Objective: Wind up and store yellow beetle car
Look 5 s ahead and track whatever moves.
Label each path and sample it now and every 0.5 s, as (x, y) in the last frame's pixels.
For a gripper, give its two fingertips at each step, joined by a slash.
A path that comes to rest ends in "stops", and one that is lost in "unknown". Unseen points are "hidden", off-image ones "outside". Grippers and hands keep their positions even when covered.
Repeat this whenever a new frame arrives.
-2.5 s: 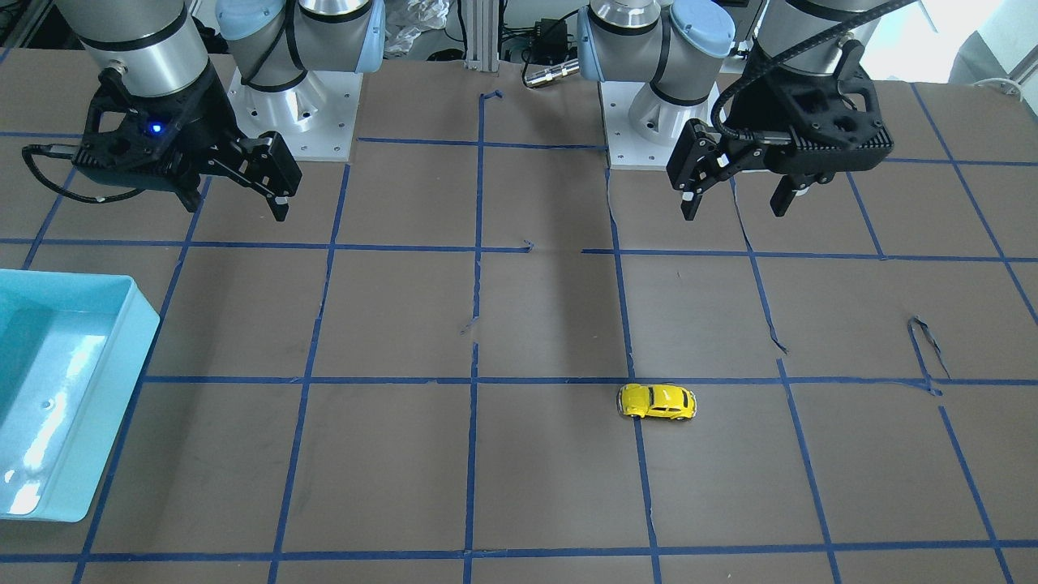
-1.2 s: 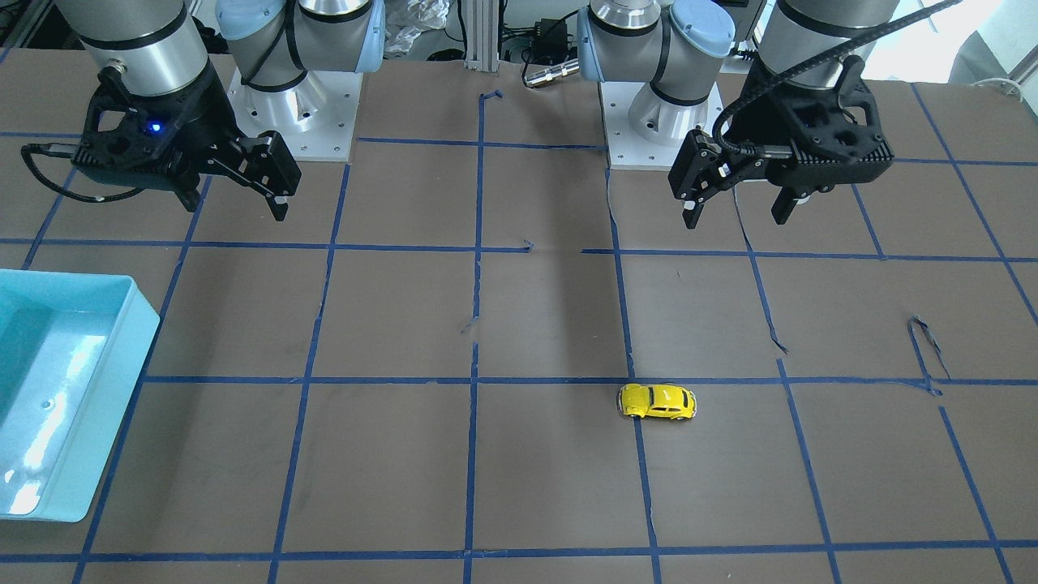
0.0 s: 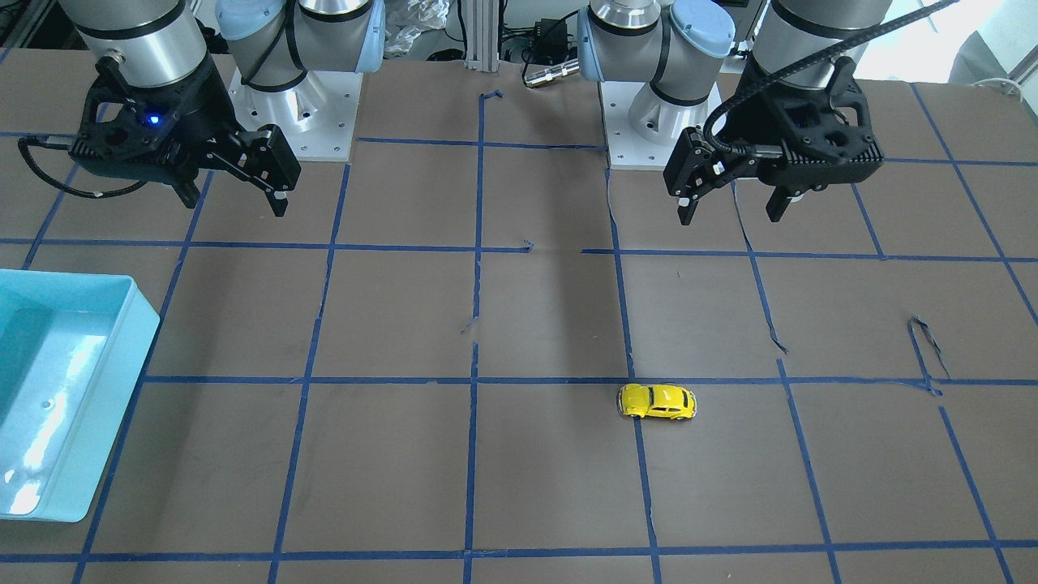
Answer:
robot's left gripper: (767, 216)/(686, 219) (767, 219)/(687, 222) (766, 215)/(684, 210) (739, 244)/(670, 209) (709, 315)/(664, 263) (691, 389)/(668, 331) (675, 417)/(665, 362) (665, 426)/(660, 372) (661, 423)/(654, 369) (659, 420)/(652, 373) (658, 411)/(654, 385)

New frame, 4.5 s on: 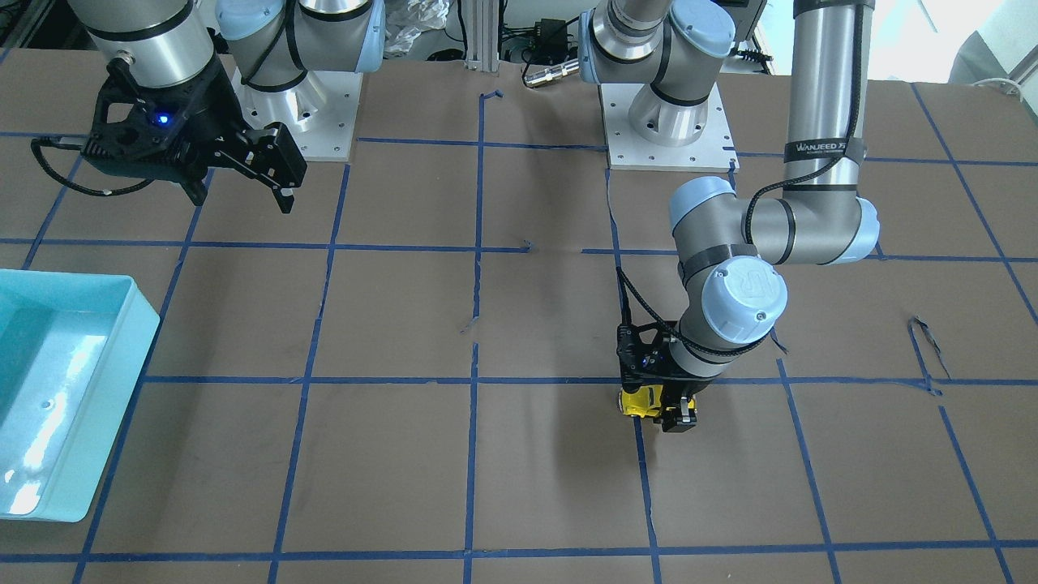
yellow beetle toy car: (657, 401) (657, 401) (671, 404) (695, 407) (719, 409) (736, 409) (751, 409) (767, 409) (615, 410) (439, 412) (332, 416)
robot's left gripper: (659, 419)/(652, 373) (658, 411)/(654, 385) (672, 416)/(668, 390) (690, 418)/(684, 392) (718, 420)/(712, 394) (745, 421)/(738, 395) (763, 420)/(754, 394) (773, 419)/(763, 392) (781, 430)/(761, 375) (737, 414)/(713, 357) (702, 357)/(653, 303)

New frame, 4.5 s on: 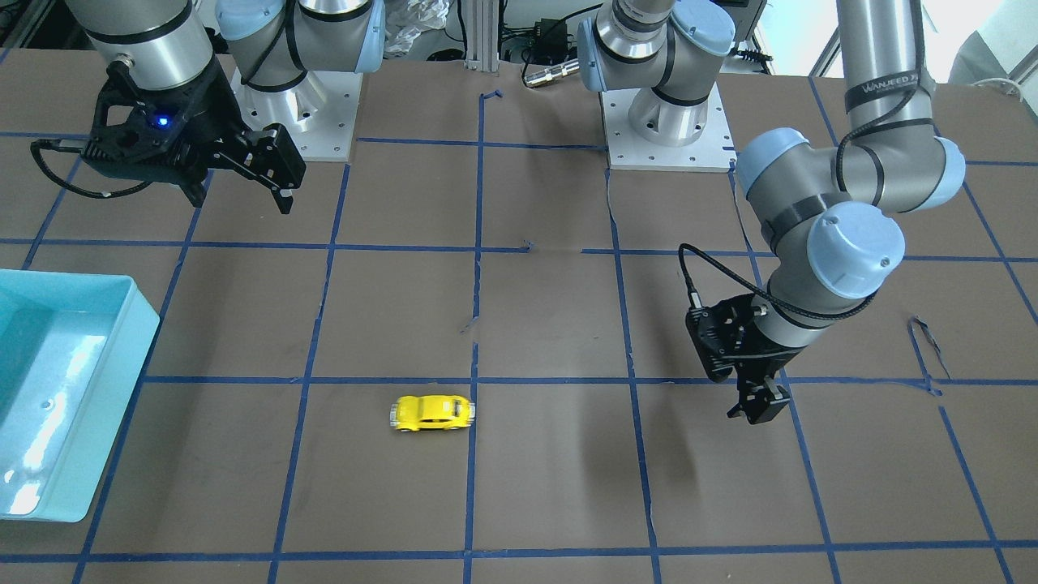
yellow beetle toy car: (431, 412) (328, 416) (224, 420) (175, 422) (175, 422) (175, 422) (175, 421) (175, 421) (173, 419) (125, 393) (77, 371)
robot's left gripper: (735, 412)/(709, 355) (702, 354)/(652, 301) (724, 291)/(648, 265) (727, 251)/(647, 248) (730, 226)/(648, 224) (731, 219)/(649, 216) (735, 212)/(652, 208) (735, 208)/(652, 203) (751, 210)/(666, 206) stops
robot's right gripper: (285, 207)/(205, 201) (277, 216)/(198, 208) (252, 235)/(166, 238) (211, 271)/(133, 309) (184, 314)/(131, 372) (179, 368)/(141, 431) (185, 395)/(151, 456) (194, 388)/(163, 445) (179, 401)/(163, 429) (160, 391)/(140, 422) (62, 345)/(37, 380)

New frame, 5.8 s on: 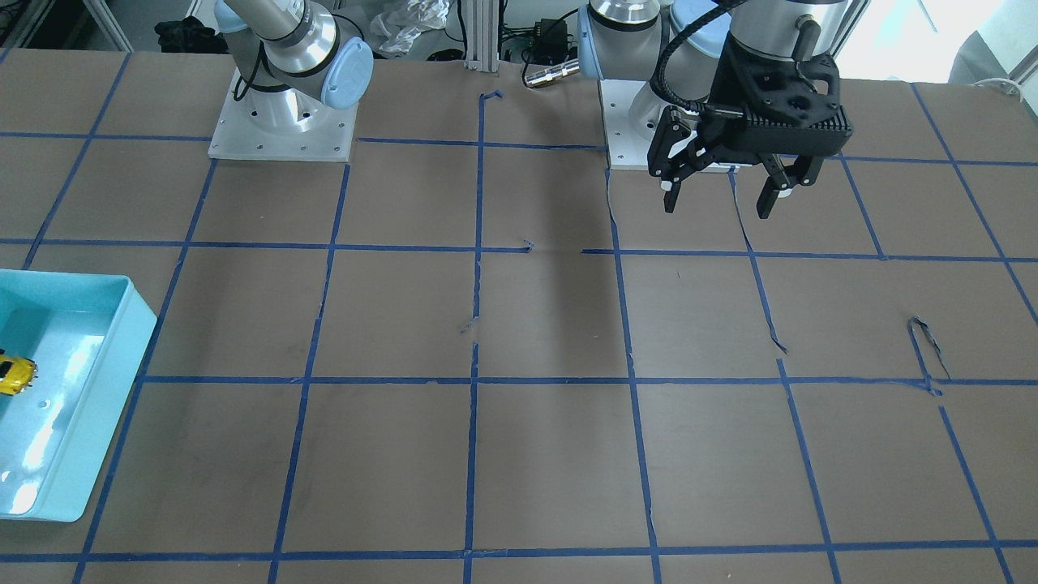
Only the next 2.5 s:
yellow beetle toy car: (0, 371) (31, 406) stops
robot's right gripper: outside (22, 372)/(0, 403) (9, 335)/outside outside (58, 243)/outside (177, 230)/(102, 206)

